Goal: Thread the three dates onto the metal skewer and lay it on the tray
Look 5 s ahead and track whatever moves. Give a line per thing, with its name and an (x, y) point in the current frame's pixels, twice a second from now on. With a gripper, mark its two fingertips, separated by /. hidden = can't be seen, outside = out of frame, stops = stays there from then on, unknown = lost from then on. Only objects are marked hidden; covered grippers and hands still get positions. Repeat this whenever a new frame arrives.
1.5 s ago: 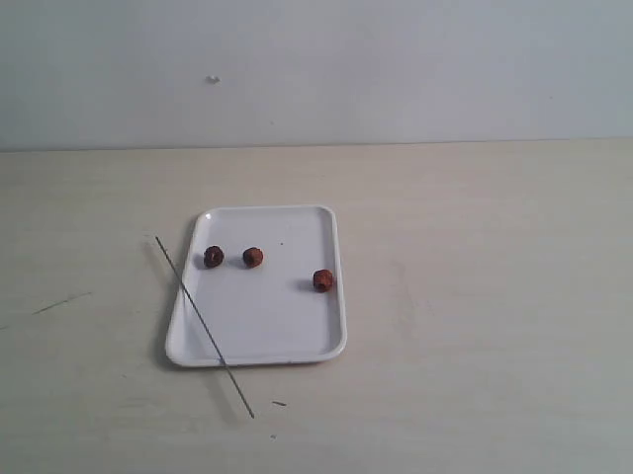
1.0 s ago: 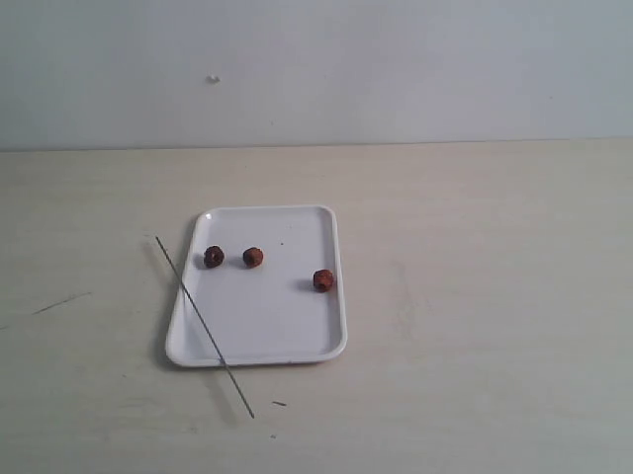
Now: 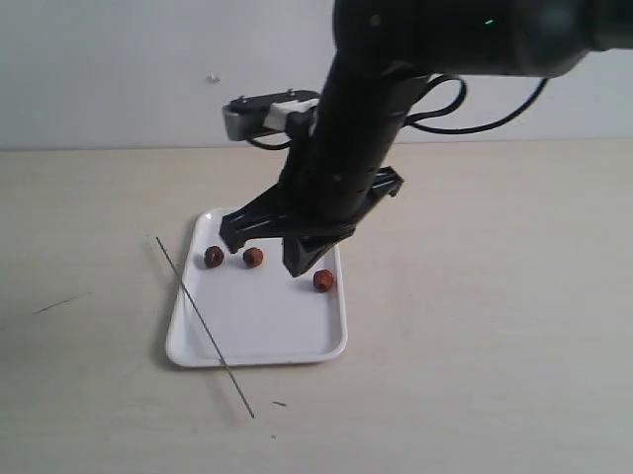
thin metal skewer: (205, 327) (205, 327) (205, 327) (205, 327) (205, 327) (205, 327) (205, 327) (206, 319) (248, 256) (374, 186) (488, 216)
robot's right gripper: (291, 268)/(291, 268) (248, 271)/(248, 271) (209, 302)/(209, 302) (190, 313)/(217, 297) (191, 322)/(221, 304) (193, 323)/(222, 305) (196, 333)/(224, 313) (212, 339)/(220, 333) (238, 259)/(240, 258) (373, 191)/(375, 189) (511, 252)/(514, 251)

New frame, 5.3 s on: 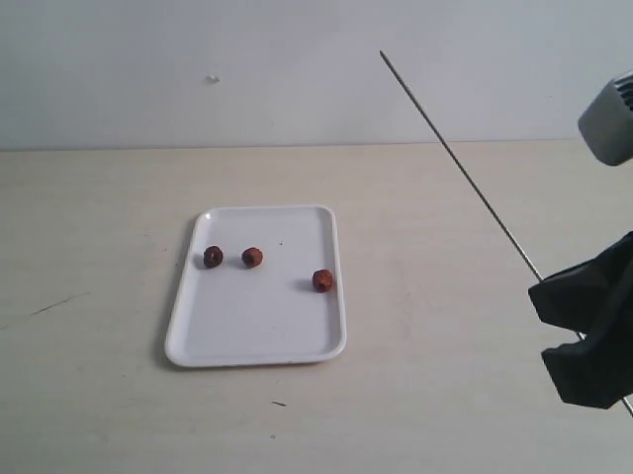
thin metal skewer: (511, 240) (494, 204) (494, 192) (487, 203) (481, 214) (476, 222) (475, 225) (472, 228) (467, 233) stops
robot's left gripper: outside outside (168, 133)/(169, 133) (204, 206)/(238, 201) (199, 237)/(234, 230) (176, 234)/(208, 237) (182, 222)/(195, 243) (219, 220)/(194, 255) (228, 230)/(193, 261) (236, 245)/(200, 275) (236, 247)/(199, 277)
robot's right gripper: (537, 301)/(540, 299) (506, 250)/(508, 249) (503, 236)/(505, 234) (506, 242)/(508, 240) (490, 263)/(493, 261) (490, 263)/(492, 262) (490, 263)/(492, 262) (480, 275)/(482, 273) stops

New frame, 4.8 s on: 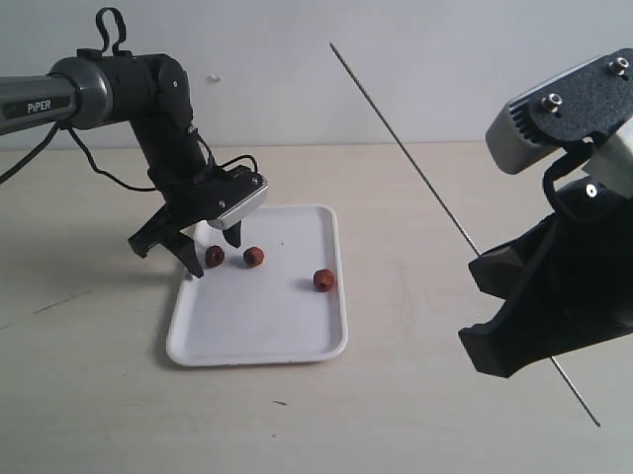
thin metal skewer: (465, 235) (465, 235) (465, 235) (465, 235) (465, 235) (460, 251) (432, 314) (388, 320) (352, 300) (290, 293) (288, 280)
dark red date: (214, 257) hidden hidden hidden hidden hidden hidden (279, 99) (249, 86) (247, 89) (243, 97)
robot's left gripper: (236, 247)/(199, 277) (237, 256)/(201, 286) (227, 264)/(209, 280) (227, 264)/(209, 280) (236, 260)/(229, 269) (248, 230)/(244, 240) (277, 167)/(282, 173) (285, 96)/(291, 90) (257, 86)/(263, 77) (256, 89)/(262, 80) (252, 98)/(258, 90)
robot's right gripper: (478, 272)/(480, 271) (478, 272)/(480, 271) (478, 272)/(480, 271) (478, 273)/(480, 271) (478, 273)/(480, 271) (474, 270)/(476, 268) (446, 367)/(448, 365) (403, 379)/(405, 378) (360, 361)/(362, 360) (291, 335)/(293, 334) (302, 310)/(304, 310)

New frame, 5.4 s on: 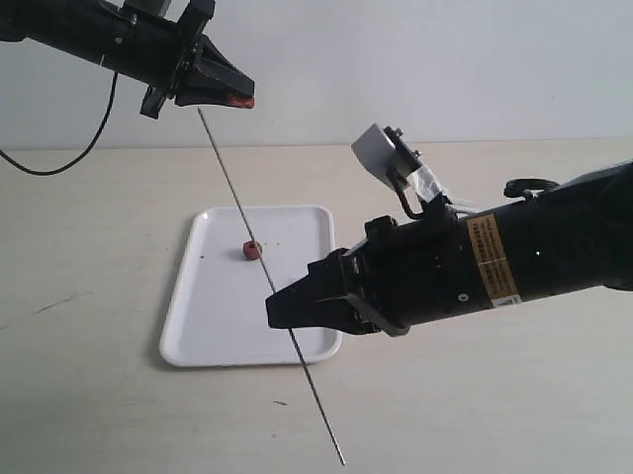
thin metal skewer: (271, 286) (276, 265) (282, 263) (285, 259) (283, 256) (288, 257) (290, 259) (289, 262) (289, 263) (289, 265) (288, 269)
dark red date: (242, 100) (242, 100) (243, 98) (243, 97) (245, 98) (249, 100) (253, 102) (249, 110) stops
robot's left gripper: (250, 101)/(256, 93) (250, 101)/(256, 93) (251, 99)/(257, 91) (252, 98)/(257, 90) (252, 98)/(257, 90) (255, 100)/(261, 92) (263, 103)/(269, 95) (257, 113)/(263, 106) stops
robot's right gripper: (266, 310)/(268, 310) (266, 286)/(267, 287) (273, 283)/(274, 283) (275, 270)/(276, 271) (274, 281)/(276, 282) (281, 279)/(282, 280) (280, 281)/(282, 282) (281, 282)/(282, 283) (281, 285)/(282, 285) (280, 286)/(282, 286) (278, 292)/(280, 292)

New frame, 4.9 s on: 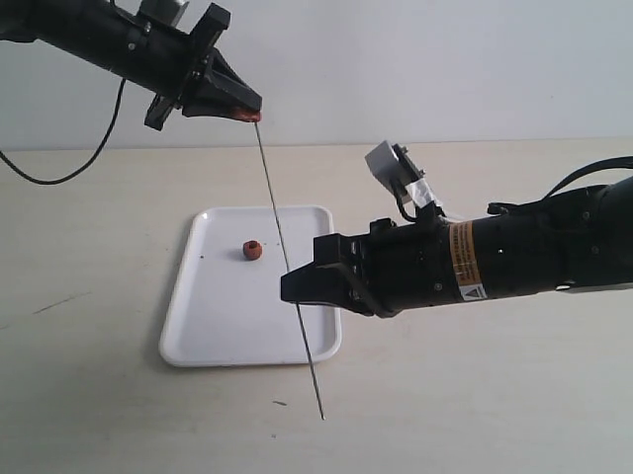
thin metal skewer: (289, 268) (285, 273) (287, 276) (286, 263) (285, 250) (284, 237) (272, 175) (251, 128) (253, 118) (257, 123) (297, 124)
dark red date: (249, 114) (249, 115) (247, 117) (247, 115) (247, 113) (246, 112) (248, 110) (248, 114) (249, 113) (257, 124) (297, 124)
robot's left gripper: (256, 116)/(262, 108) (254, 118)/(264, 105) (252, 120)/(263, 108) (251, 121)/(262, 109) (250, 122)/(261, 111) (253, 117)/(264, 104) (254, 115)/(265, 103) (254, 117)/(264, 105) (254, 117)/(264, 104) (249, 122)/(269, 99) (237, 134)/(265, 111)
robot's right gripper: (280, 289)/(281, 289) (278, 293)/(279, 294) (280, 296)/(281, 297) (283, 294)/(284, 294) (282, 288)/(283, 288) (280, 264)/(282, 264) (272, 203)/(273, 203) (252, 158)/(253, 159) (260, 146)/(261, 146) (263, 145)/(265, 146) (292, 172)/(294, 172)

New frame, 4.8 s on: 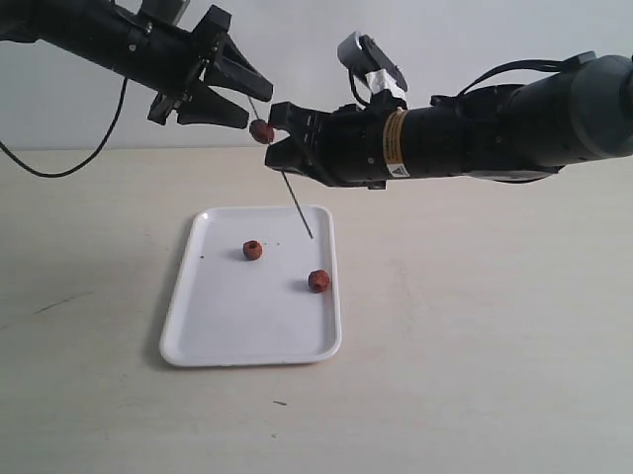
thin metal skewer: (259, 126) (355, 120) (372, 128) (370, 140) (368, 152) (368, 154) (368, 154) (368, 154) (368, 154) (369, 165) (372, 191)
dark red date: (261, 131) (351, 114) (365, 119) (361, 130) (356, 140) (355, 142) (355, 142) (355, 142) (355, 142) (356, 153) (358, 179)
robot's left gripper: (248, 123)/(274, 94) (226, 197)/(254, 188) (213, 208)/(235, 233) (249, 220)/(265, 248) (244, 223)/(264, 253) (245, 237)/(264, 266) (250, 243)/(267, 269) (253, 246)/(267, 266) (254, 250)/(267, 267) (258, 256)/(270, 271) (251, 256)/(263, 267)
robot's right gripper: (269, 155)/(270, 156) (339, 121)/(341, 121) (365, 164)/(366, 164) (364, 165)/(365, 165) (364, 165)/(365, 165) (365, 164)/(366, 164) (365, 164)/(366, 164) (365, 164)/(366, 164) (365, 164)/(366, 164) (365, 164)/(366, 164) (366, 172)/(368, 172)

